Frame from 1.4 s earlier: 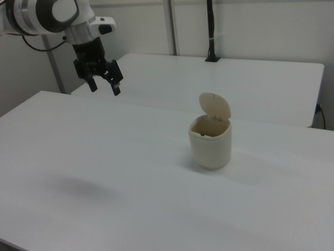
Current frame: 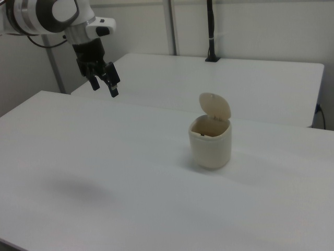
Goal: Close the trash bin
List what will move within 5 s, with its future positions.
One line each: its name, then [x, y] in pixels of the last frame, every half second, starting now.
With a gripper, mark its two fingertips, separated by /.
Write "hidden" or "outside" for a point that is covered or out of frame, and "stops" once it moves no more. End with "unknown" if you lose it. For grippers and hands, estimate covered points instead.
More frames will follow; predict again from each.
cream trash bin lid: [215, 106] [215, 106] [215, 106] [215, 106] [215, 106] [215, 106] [215, 107] [215, 107] [213, 111] [212, 116] [211, 121]
gripper: [116, 96]/[98, 90] [119, 96]/[111, 86] [158, 81]/[154, 67] [197, 65]/[197, 64] [210, 75]/[210, 75] [215, 85]/[215, 85] [216, 90]/[216, 90] [217, 95]/[217, 95] [213, 103]/[213, 102] [210, 119]/[209, 119] [207, 127]/[207, 127]

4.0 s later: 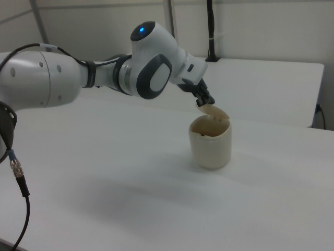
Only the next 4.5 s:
cream trash bin lid: [213, 111] [212, 116] [211, 121] [210, 126] stops
gripper: [213, 102]/[213, 102] [210, 119]/[209, 119] [207, 127]/[207, 127] [206, 128]/[206, 128] [205, 124]/[205, 124] [173, 100]/[173, 100] [119, 97]/[117, 94] [100, 99]/[86, 91] [109, 100]/[89, 94] [112, 101]/[90, 97]

